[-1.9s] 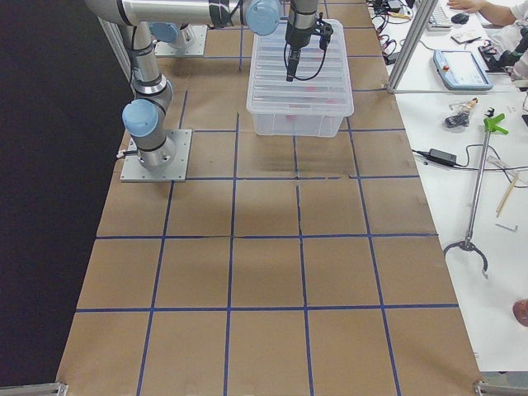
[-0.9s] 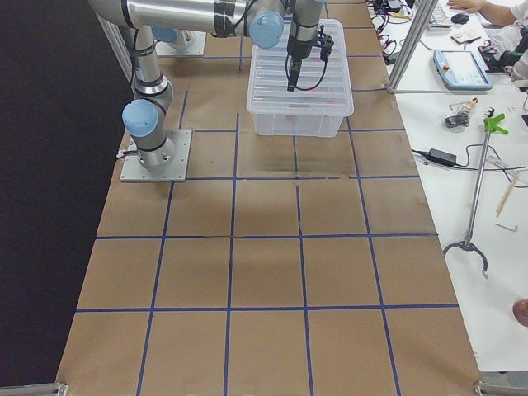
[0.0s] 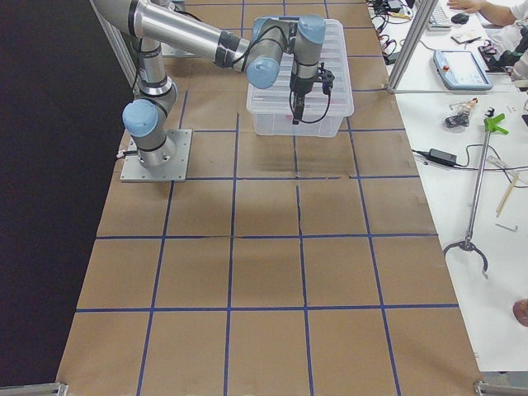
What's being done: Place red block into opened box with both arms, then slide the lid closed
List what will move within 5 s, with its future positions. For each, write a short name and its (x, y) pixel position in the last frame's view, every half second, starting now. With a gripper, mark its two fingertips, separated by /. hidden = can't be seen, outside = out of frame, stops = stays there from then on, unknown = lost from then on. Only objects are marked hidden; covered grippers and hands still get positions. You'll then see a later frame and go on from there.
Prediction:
clear plastic box lid: (299, 66) (300, 73) (300, 80) (300, 88) (300, 97) (299, 104) stops
robot's left gripper: outside outside outside outside outside (294, 2)/(277, 2) (295, 19)/(278, 19) (293, 27)/(277, 26) (291, 33)/(279, 32) (290, 30)/(284, 30) (292, 11)/(286, 11)
robot's right gripper: (295, 106)/(295, 123) (293, 112)/(293, 129) (293, 127)/(295, 145) (288, 149)/(291, 169) (288, 155)/(290, 175) (294, 127)/(294, 145) (298, 85)/(295, 101) (295, 61)/(291, 77) (294, 56)/(289, 72) stops

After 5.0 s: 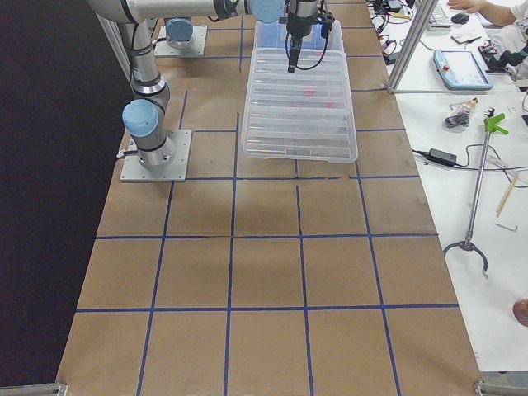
robot's left gripper: (292, 13)/(286, 13) (294, 8)/(287, 8) (293, 35)/(286, 36) (289, 55)/(283, 56) (290, 62)/(283, 63) (297, 50)/(280, 52) (295, 18)/(276, 19) outside outside outside outside
robot's right gripper: (293, 55)/(290, 72) (292, 56)/(290, 73) (292, 57)/(290, 73) (292, 57)/(290, 74) (293, 58)/(291, 75) (293, 59)/(291, 76) (295, 75)/(295, 94) (293, 127)/(295, 148) (287, 172)/(289, 194) (286, 171)/(287, 194) (291, 158)/(291, 180)

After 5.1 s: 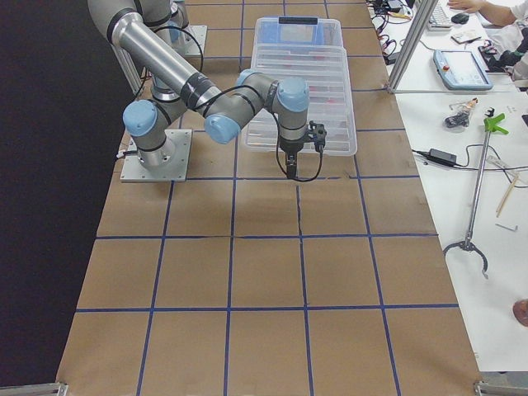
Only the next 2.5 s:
clear plastic box lid: (300, 98) (299, 84) (299, 70) stops
robot's right gripper: (291, 155)/(291, 177) (291, 138)/(290, 158) (292, 118)/(292, 137) (293, 108)/(294, 127) (296, 77)/(293, 94) (288, 56)/(283, 72)

